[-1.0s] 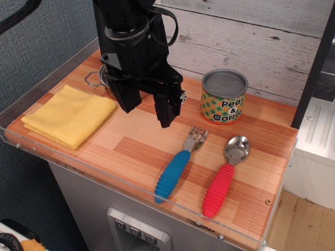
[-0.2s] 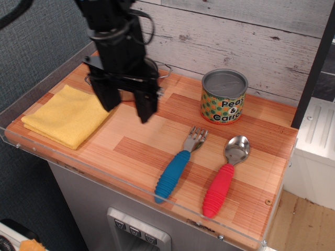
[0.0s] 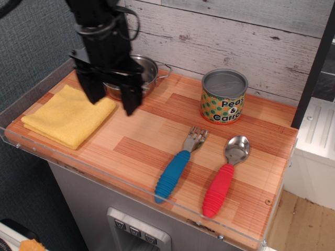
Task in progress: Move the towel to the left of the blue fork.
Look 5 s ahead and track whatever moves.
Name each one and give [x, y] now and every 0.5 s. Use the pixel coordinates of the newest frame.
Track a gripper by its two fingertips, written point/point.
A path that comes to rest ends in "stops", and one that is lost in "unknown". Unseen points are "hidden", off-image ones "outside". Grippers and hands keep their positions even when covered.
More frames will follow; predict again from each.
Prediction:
yellow folded towel: [70, 116] [70, 116] [70, 116] [70, 116] [73, 117] [79, 119] [92, 124] [111, 133] [122, 139] [127, 142] [132, 145]
black robot gripper: [96, 102]/[129, 115] [70, 95]/[94, 103] [65, 101]/[72, 104] [62, 110]/[67, 112] [66, 119]/[71, 121] [72, 121]/[77, 123] [85, 125]/[90, 127] [104, 133]/[109, 135] [116, 139]/[121, 141] [121, 142]/[126, 144] [126, 145]/[131, 147]

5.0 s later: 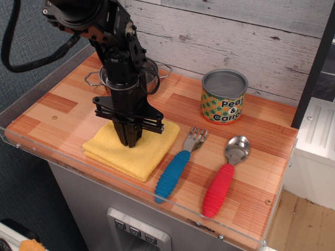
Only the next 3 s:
yellow folded towel: [132, 145] [132, 146] [129, 150] [124, 147] stops
black robot gripper: [126, 145]/[131, 147] [125, 145]/[133, 148] [119, 144]/[141, 151] [114, 134]/[146, 144] [117, 128]/[150, 138] [114, 113]/[148, 123] [108, 83]/[146, 89]

